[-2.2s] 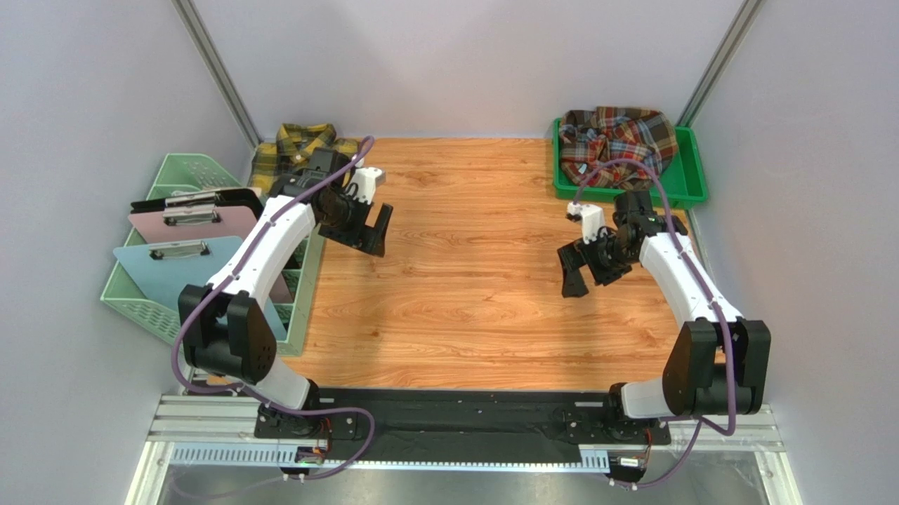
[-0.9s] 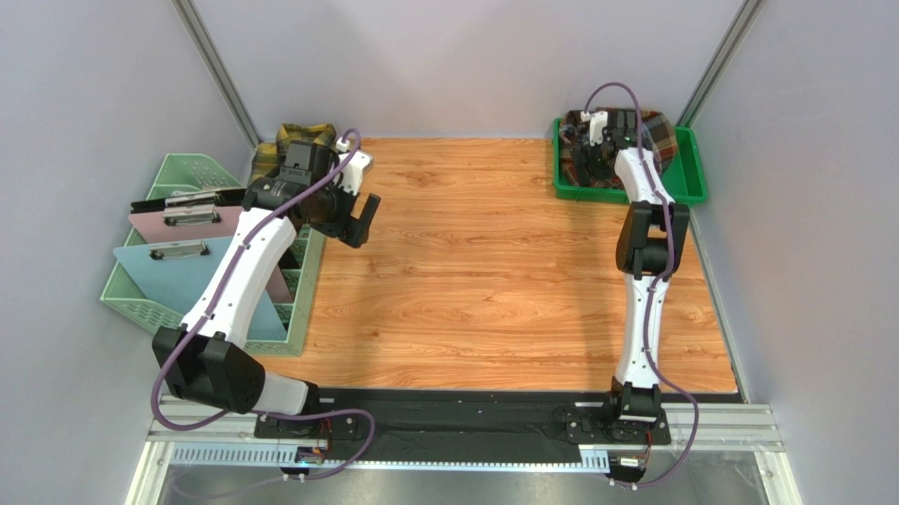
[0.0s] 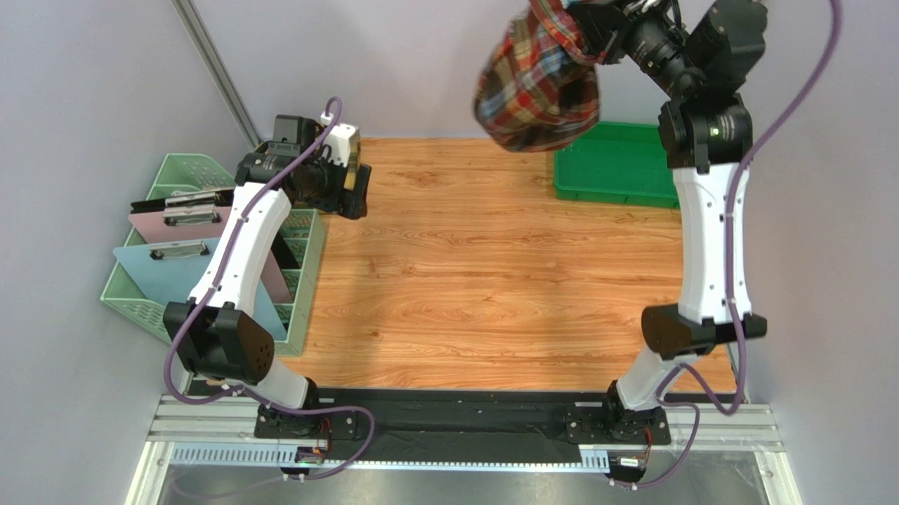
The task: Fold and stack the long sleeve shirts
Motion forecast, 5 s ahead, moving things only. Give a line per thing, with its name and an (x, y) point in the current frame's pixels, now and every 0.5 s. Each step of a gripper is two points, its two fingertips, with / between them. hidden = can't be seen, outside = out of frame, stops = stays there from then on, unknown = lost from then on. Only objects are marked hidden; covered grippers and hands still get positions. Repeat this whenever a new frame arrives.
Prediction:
red and brown plaid shirt: (539, 80) (427, 349) (426, 353) (426, 353) (432, 350) (448, 349) (468, 349) (476, 349) stops
robot's left gripper: (330, 201)/(365, 212) (334, 223)/(365, 236) (344, 268)/(364, 288) (361, 276)/(380, 289) (368, 270)/(387, 280) (395, 283)/(406, 291) (378, 245)/(378, 245) (408, 262)/(421, 270) (430, 305)/(446, 309) (432, 315)/(448, 317) (449, 285)/(449, 285)
robot's right gripper: (584, 4)/(584, 4) (584, 228)/(620, 229) (509, 290)/(529, 276) (471, 319)/(489, 299) (490, 295)/(490, 295) (568, 312)/(568, 312) (599, 312)/(599, 312) (606, 327)/(606, 327) stops

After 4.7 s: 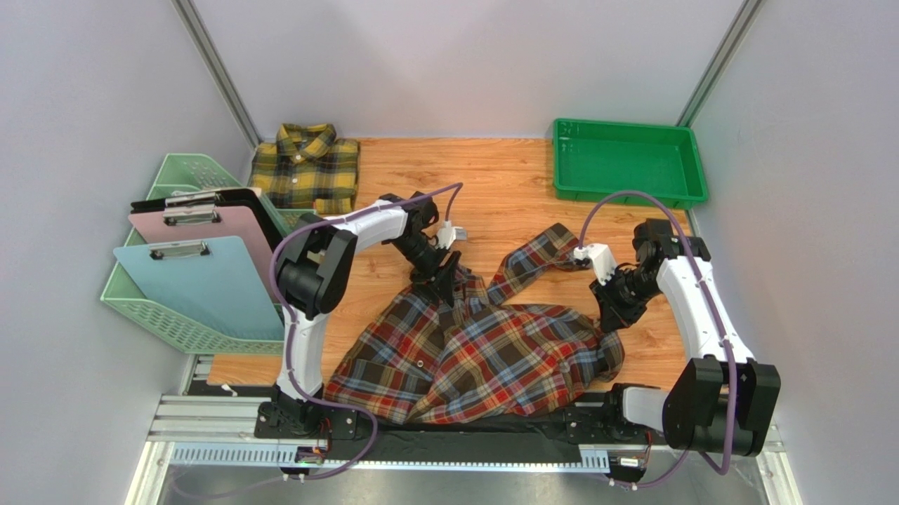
red and brown plaid shirt: (476, 349) (479, 345) (476, 323) (476, 325) (476, 328) (476, 327) (500, 306) (507, 296) stops
robot's left gripper: (441, 306)/(453, 306) (451, 258)/(451, 258) (422, 117)/(422, 117) (460, 177)/(460, 177) (455, 196)/(455, 196) (456, 191)/(456, 191) (481, 246)/(481, 246) (414, 250)/(417, 259) (413, 229)/(416, 235) (409, 246)/(411, 257) (409, 257)/(409, 257)
robot's right gripper: (605, 329)/(605, 329) (602, 325)/(602, 325) (590, 313)/(600, 306) (555, 264)/(576, 239) (521, 271)/(536, 240) (506, 257)/(519, 238) (549, 184)/(549, 184) (597, 205)/(597, 205) (595, 271)/(595, 271) (599, 272)/(599, 272) (602, 262)/(602, 262)

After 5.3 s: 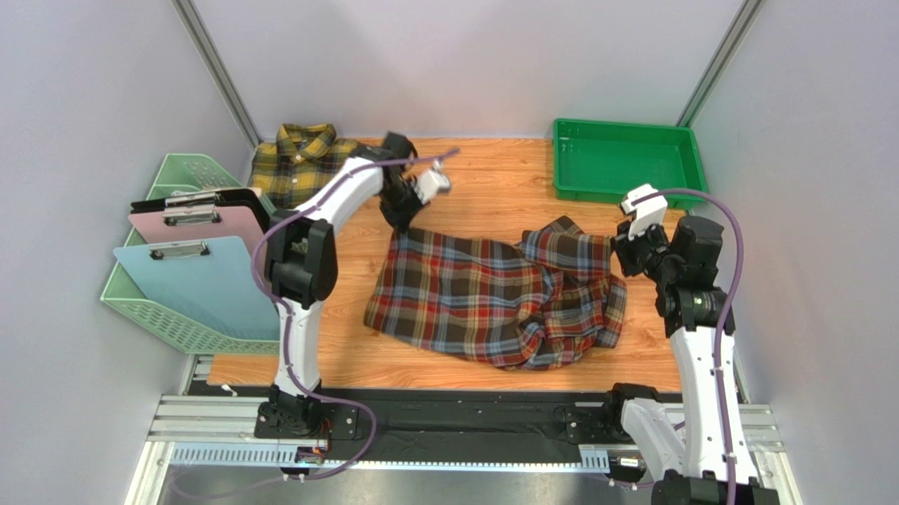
red and brown plaid shirt: (501, 295) (525, 197) (556, 178) (553, 214) (514, 286) (490, 311) (483, 311) (479, 311) (479, 311) (482, 311) (492, 311)
robot's left gripper: (405, 231)/(405, 231) (378, 109)/(378, 109) (321, 86)/(321, 86) (188, 49)/(188, 49) (368, 147)/(368, 147) (388, 190)/(388, 190) (362, 177)/(371, 186) (369, 204)/(379, 214) (368, 227)/(377, 236) (374, 230)/(382, 239) (379, 245)/(387, 253)
robot's right gripper: (611, 241)/(611, 241) (663, 120)/(663, 120) (761, 98)/(761, 98) outside (660, 114)/(660, 114) (596, 168)/(596, 168) (610, 183)/(631, 174) (610, 295)/(620, 297) (604, 291)/(610, 296) (630, 295)/(630, 295) (639, 272)/(656, 275)

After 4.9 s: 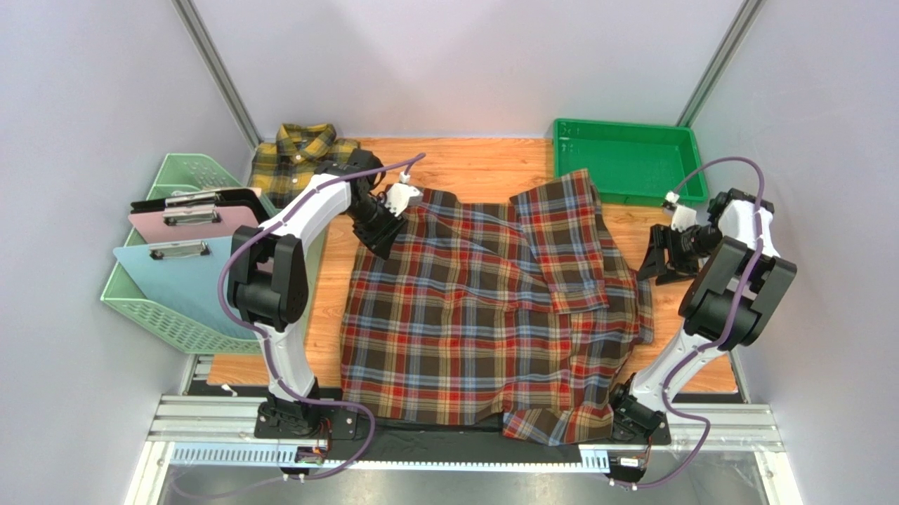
robot's left gripper: (380, 250)/(387, 258) (386, 192)/(396, 202) (386, 186)/(394, 199) (390, 177)/(396, 190) (396, 179)/(400, 190) (398, 191)/(398, 191) (398, 191)/(398, 191) (398, 191)/(398, 191) (395, 169)/(395, 169) (390, 164)/(398, 184) (394, 186)/(398, 198)
robot's right gripper: (639, 279)/(657, 282) (595, 276)/(611, 281) (582, 275)/(600, 281) (581, 276)/(599, 282) (584, 273)/(603, 280) (581, 276)/(598, 283) (589, 278)/(589, 278) (596, 275)/(596, 275) (612, 217)/(612, 217) (608, 234)/(608, 234) (609, 239)/(609, 239)

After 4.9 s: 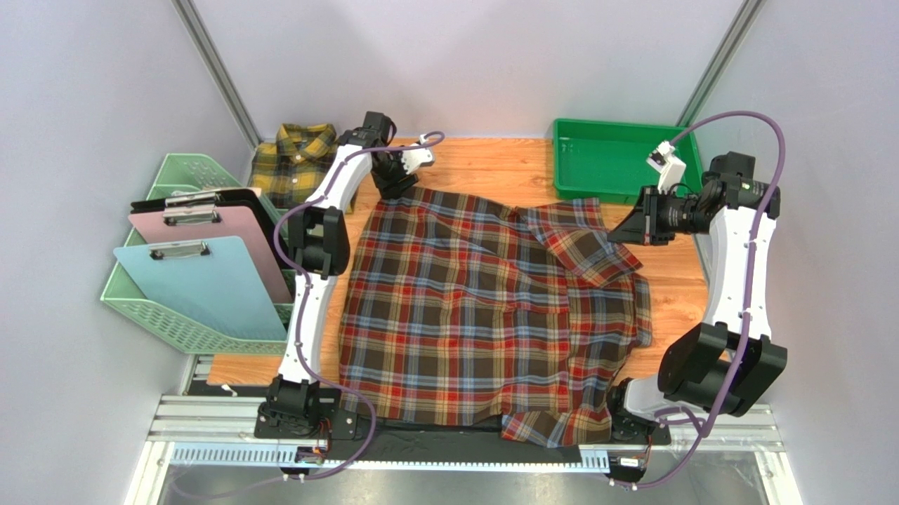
red and brown plaid shirt: (492, 314) (492, 316) (492, 316) (492, 316) (492, 316) (492, 316) (490, 313) (485, 304) (482, 324) (483, 334) (483, 335)
robot's left gripper: (393, 183)/(399, 198) (391, 204)/(392, 206) (380, 194)/(387, 203) (376, 194)/(391, 198) (374, 198)/(388, 201) (383, 200)/(391, 203) (389, 185)/(389, 185) (379, 155)/(379, 155) (375, 187)/(375, 187) (366, 243)/(366, 243) (362, 262)/(362, 265)
robot's right gripper: (610, 238)/(610, 238) (610, 241)/(610, 241) (609, 242)/(609, 242) (609, 242)/(609, 242) (607, 244)/(607, 244) (607, 241)/(607, 241) (618, 204)/(618, 204) (625, 189)/(625, 189) (634, 225)/(634, 225) (633, 262)/(633, 262) (598, 292)/(598, 292)

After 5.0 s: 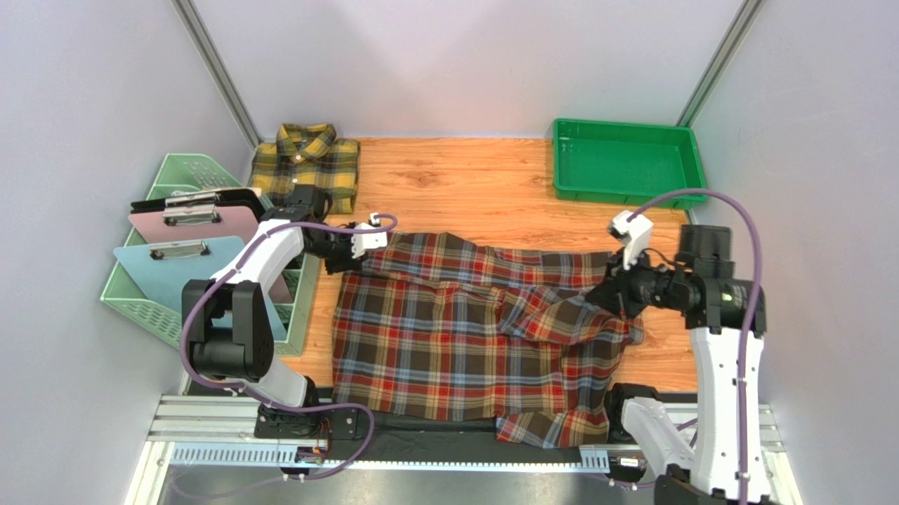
red and brown plaid shirt: (483, 335) (483, 337) (483, 337) (483, 337) (483, 332) (486, 331) (492, 310) stops
robot's left gripper: (361, 263)/(361, 268) (362, 241)/(366, 255) (370, 206)/(379, 216) (367, 227)/(373, 235) (368, 219)/(368, 219) (369, 226)/(371, 229) (370, 217)/(371, 218) (368, 175)/(385, 193) (362, 148)/(390, 175) (442, 229)/(462, 267) (480, 237)/(502, 275)
robot's right gripper: (588, 297)/(588, 297) (533, 315)/(545, 296) (577, 274)/(589, 266) (590, 276)/(601, 271) (600, 280)/(611, 275) (602, 275)/(613, 271) (599, 246)/(612, 241) (573, 260)/(600, 247) (556, 284)/(556, 284) (523, 258)/(523, 258) (520, 236)/(520, 236)

